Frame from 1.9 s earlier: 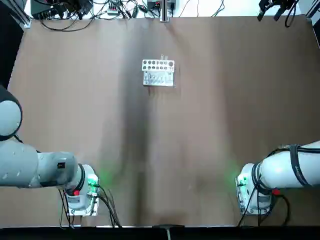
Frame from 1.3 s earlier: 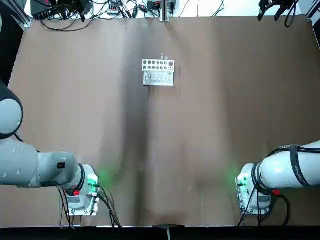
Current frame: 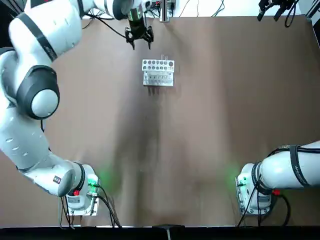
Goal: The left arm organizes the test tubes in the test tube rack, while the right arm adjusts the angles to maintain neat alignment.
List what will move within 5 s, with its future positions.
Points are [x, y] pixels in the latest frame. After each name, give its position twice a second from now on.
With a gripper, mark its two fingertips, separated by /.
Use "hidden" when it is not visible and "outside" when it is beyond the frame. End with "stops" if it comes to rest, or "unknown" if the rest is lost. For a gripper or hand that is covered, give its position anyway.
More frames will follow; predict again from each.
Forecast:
left gripper: [134, 49]/[150, 49] [146, 57]/[161, 57] [151, 60]/[164, 60] [153, 63]/[163, 63] [154, 65]/[162, 64] [155, 65]/[161, 65] [155, 66]/[161, 65] stops

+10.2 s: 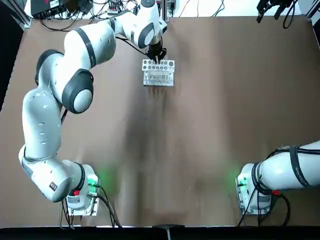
clear test tube: [158, 71] [158, 69] [157, 66] [157, 63] [156, 60] [155, 55] stops
left gripper: [156, 64]/[159, 64] [155, 63]/[159, 63] [155, 61]/[159, 61] [155, 58]/[159, 58] [154, 55]/[158, 55] [153, 51]/[156, 50] [152, 47]/[155, 46] [152, 46]/[156, 45] [153, 46]/[156, 45] stops

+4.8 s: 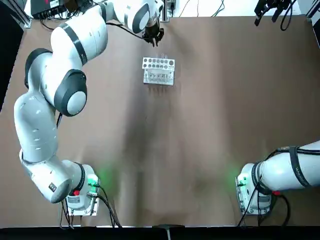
clear test tube: [157, 53] [157, 54] [157, 56] [157, 58] [157, 62] stops
left gripper: [154, 47]/[158, 47] [154, 49]/[158, 48] [154, 50]/[158, 50] [154, 52]/[158, 52] [152, 51]/[160, 50] [137, 34]/[152, 33] [91, 14]/[107, 12] [58, 11]/[75, 11] [53, 8]/[71, 9] [56, 10]/[73, 12] [57, 10]/[74, 12]
right gripper: [256, 25]/[274, 22] [256, 26]/[274, 22] [257, 26]/[274, 23] [257, 26]/[274, 23] [257, 26]/[274, 23] [257, 26]/[274, 23] [257, 26]/[274, 23] [247, 33]/[263, 28] [210, 52]/[223, 46] [187, 53]/[194, 52] [165, 49]/[170, 49]

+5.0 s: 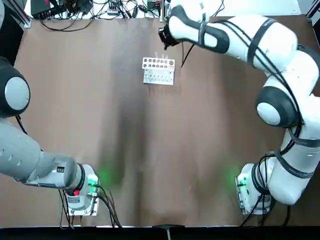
right gripper: [165, 49]/[170, 49] [151, 50]/[162, 50] [149, 56]/[160, 56] [149, 56]/[160, 57] [150, 57]/[161, 57] [152, 57]/[161, 58] [153, 57]/[162, 57] [154, 57]/[162, 57] stops

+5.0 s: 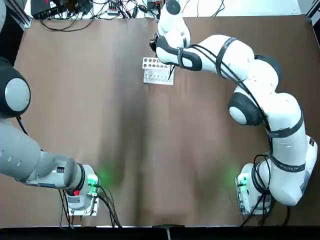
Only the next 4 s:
right gripper: [156, 56]/[164, 56] [158, 45]/[165, 44] [181, 35]/[188, 31] [218, 24]/[222, 19] [253, 13]/[258, 7] [261, 18]/[265, 12] [262, 19]/[269, 14] [259, 19]/[272, 16] [257, 19]/[274, 17]

